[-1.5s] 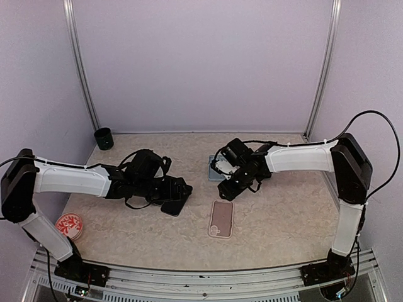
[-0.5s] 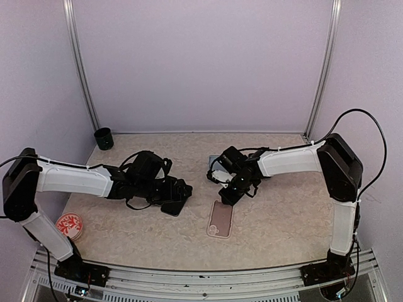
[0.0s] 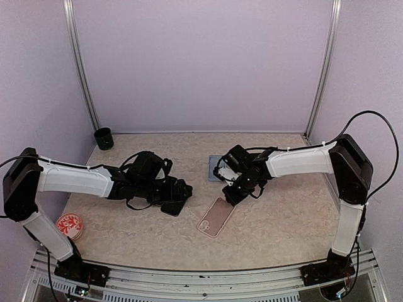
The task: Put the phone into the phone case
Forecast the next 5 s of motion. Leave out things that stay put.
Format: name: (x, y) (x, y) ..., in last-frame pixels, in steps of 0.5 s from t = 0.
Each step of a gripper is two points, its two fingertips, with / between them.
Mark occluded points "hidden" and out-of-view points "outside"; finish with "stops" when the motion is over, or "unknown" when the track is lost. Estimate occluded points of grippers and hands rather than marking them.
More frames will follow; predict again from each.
pink phone case: (217, 217) (224, 216) (231, 214) (237, 213) (237, 213) (237, 213) (237, 213) (237, 213) (235, 211) (232, 206) (231, 203)
robot's right gripper: (228, 200)/(229, 200) (255, 199)/(255, 199) (261, 208)/(264, 209) (250, 210)/(258, 213) (239, 201)/(254, 197) (227, 201)/(236, 191) (229, 206)/(234, 199) (232, 205)/(233, 203) (235, 202)/(235, 202) (233, 194)/(233, 194) (238, 194)/(238, 194)

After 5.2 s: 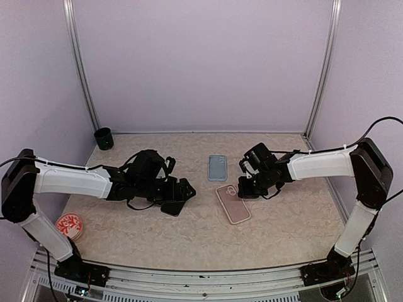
black phone: (177, 199) (177, 199) (177, 199) (177, 199) (177, 199) (181, 199) (186, 198) (190, 198) stops
robot's left gripper: (174, 196)/(195, 193) (172, 195)/(193, 192) (166, 201)/(188, 198) (160, 204)/(182, 201) (161, 208)/(183, 205) (168, 210)/(190, 208) (182, 210)/(204, 209) (158, 186)/(179, 180) (146, 186)/(167, 178) (143, 187)/(164, 178) (143, 188)/(164, 179)
robot's right gripper: (240, 194)/(240, 194) (234, 188)/(247, 188) (221, 188)/(234, 188) (215, 190)/(229, 189) (215, 190)/(229, 190) (216, 190)/(230, 189) (216, 190)/(237, 188) (204, 185)/(227, 182) (184, 201)/(207, 193) (181, 207)/(204, 198) (180, 210)/(202, 200)

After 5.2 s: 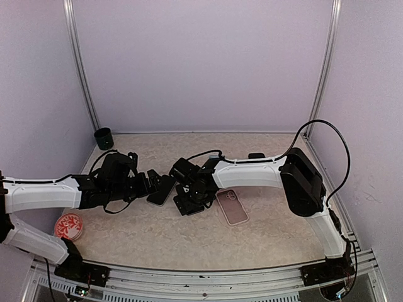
black phone: (190, 198) (193, 197) (197, 196) (198, 199) (198, 199) (198, 199) (200, 202) (204, 206) (206, 208) (198, 207) (193, 208)
robot's left gripper: (143, 189)/(164, 180) (144, 188)/(164, 179) (144, 188)/(164, 179) (147, 189)/(166, 180) (145, 191)/(165, 182) (144, 192)/(164, 183) (143, 193)/(162, 184) (145, 194)/(164, 185) (152, 202)/(171, 194) (159, 200)/(176, 192) (163, 199)/(178, 192)
robot's right gripper: (182, 210)/(202, 200) (184, 208)/(202, 199) (191, 203)/(208, 193) (189, 201)/(210, 188) (187, 205)/(209, 195) (187, 209)/(209, 199) (194, 211)/(209, 203) (204, 218)/(218, 207) (207, 219)/(219, 206) (200, 221)/(211, 206) (196, 222)/(207, 206)

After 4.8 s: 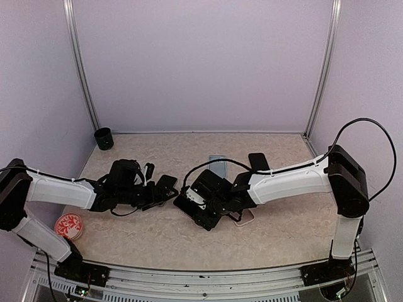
pink phone case: (237, 209) (237, 209) (237, 209) (237, 209) (237, 209) (237, 209) (237, 209) (233, 210) (222, 212) stops
black phone: (195, 208) (190, 207) (190, 206) (191, 206) (191, 201) (192, 193) (191, 187) (189, 183) (187, 183) (184, 179) (189, 170)
robot's left gripper: (161, 200)/(177, 193) (166, 200)/(180, 193) (174, 201)/(180, 197) (180, 199)/(181, 199) (179, 195)/(180, 194) (181, 182)/(182, 182) (178, 179)/(179, 178) (175, 175)/(176, 175) (173, 177)/(174, 176) (170, 174)/(171, 173) (175, 165)/(175, 164)
robot's right gripper: (197, 222)/(208, 207) (193, 221)/(204, 205) (191, 222)/(202, 205) (192, 222)/(203, 205) (193, 216)/(210, 193) (216, 190)/(240, 177) (231, 197)/(252, 194) (215, 198)/(231, 196) (193, 202)/(206, 198) (210, 187)/(226, 186) (224, 176)/(230, 180)

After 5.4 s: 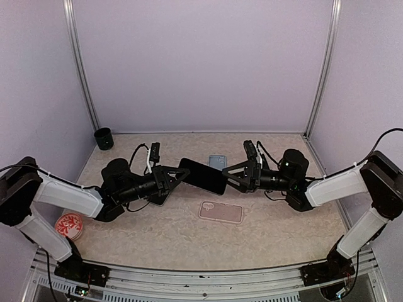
black phone: (203, 176) (208, 175) (213, 174) (217, 172) (217, 171) (217, 173) (222, 180) (229, 191) (230, 198) (231, 204) (230, 206)
robot's left gripper: (188, 172)/(188, 171) (196, 168)/(196, 167) (202, 171)/(202, 170) (202, 169)/(202, 169) (202, 169)/(202, 168) (199, 170)/(201, 163) (188, 179)/(193, 169) (185, 184)/(195, 176) (190, 192)/(203, 184) (195, 200)/(208, 193) (199, 202)/(212, 195)
robot's right gripper: (223, 172)/(223, 179) (222, 171)/(220, 178) (221, 169)/(219, 175) (220, 169)/(217, 175) (219, 173)/(218, 175) (219, 177)/(219, 177) (225, 183)/(225, 184) (232, 194)/(233, 195) (231, 205)/(231, 206) (228, 206)/(229, 207) (228, 208)/(229, 209)

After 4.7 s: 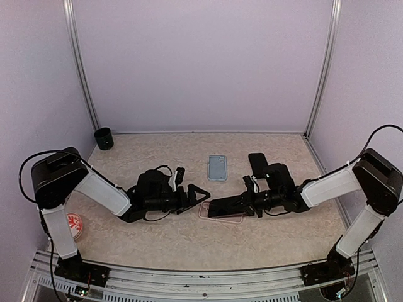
black phone: (231, 206) (230, 206) (228, 207) (227, 208) (226, 208) (225, 208) (223, 208) (221, 209) stops
robot's left gripper: (196, 203)/(209, 195) (201, 202)/(214, 195) (201, 205)/(214, 198) (198, 205)/(211, 197) (197, 207)/(211, 198) (199, 210)/(213, 202) (199, 210)/(213, 202) (197, 209)/(212, 202) (199, 200)/(213, 193) (203, 206)/(217, 199) (204, 209)/(219, 203)
robot's right gripper: (228, 207)/(229, 208) (227, 208)/(228, 209) (225, 209)/(226, 209) (224, 209)/(225, 210) (223, 210)/(224, 211) (223, 210)/(224, 211) (220, 210)/(220, 211) (218, 210)/(219, 211) (219, 211)/(219, 212) (218, 212)/(221, 216) (218, 212)/(222, 216)

